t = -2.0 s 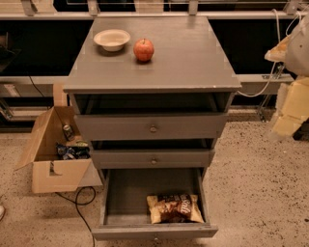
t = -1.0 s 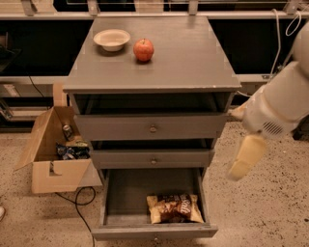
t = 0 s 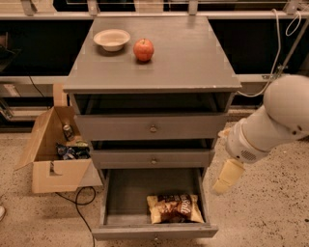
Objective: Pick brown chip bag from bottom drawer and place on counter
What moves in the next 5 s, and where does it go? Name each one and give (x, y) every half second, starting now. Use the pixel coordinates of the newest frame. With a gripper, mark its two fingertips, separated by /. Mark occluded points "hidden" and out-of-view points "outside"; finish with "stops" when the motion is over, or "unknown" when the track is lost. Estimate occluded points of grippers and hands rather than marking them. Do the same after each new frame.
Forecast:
robot gripper with yellow fingers: (215, 193)/(219, 134) (214, 207)/(220, 153) (209, 215)/(217, 166) (204, 218)/(213, 173) (198, 215)/(204, 174) (192, 212)/(196, 176) (184, 214)/(188, 179) (179, 215)/(183, 182) (176, 218)/(182, 186) (174, 214)/(178, 193) (176, 207)/(177, 197)

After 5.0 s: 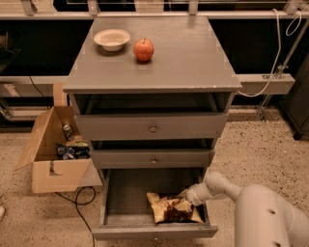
brown chip bag: (175, 208) (177, 201) (193, 194) (209, 189) (216, 183) (226, 166) (245, 129) (246, 122) (242, 100) (235, 71) (228, 41)
robot gripper with yellow fingers: (176, 207)/(177, 197) (181, 203)/(183, 193) (200, 198)/(201, 187) (218, 193)/(218, 182) (224, 188)/(224, 178) (236, 172)/(236, 161) (257, 134)/(260, 122) (258, 127)/(260, 116) (254, 105)/(256, 93) (248, 74)/(249, 62) (241, 42)/(241, 31)

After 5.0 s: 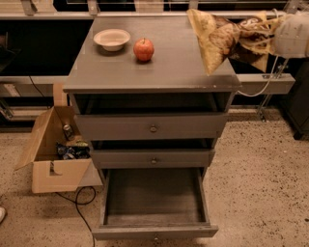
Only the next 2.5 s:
brown chip bag: (228, 41) (212, 40) (200, 41) (194, 44) stops
robot gripper with yellow fingers: (241, 42)/(241, 31) (221, 40)/(222, 30) (207, 41)/(208, 31) (199, 46)/(201, 31) (196, 54)/(200, 25) (204, 58)/(214, 6)

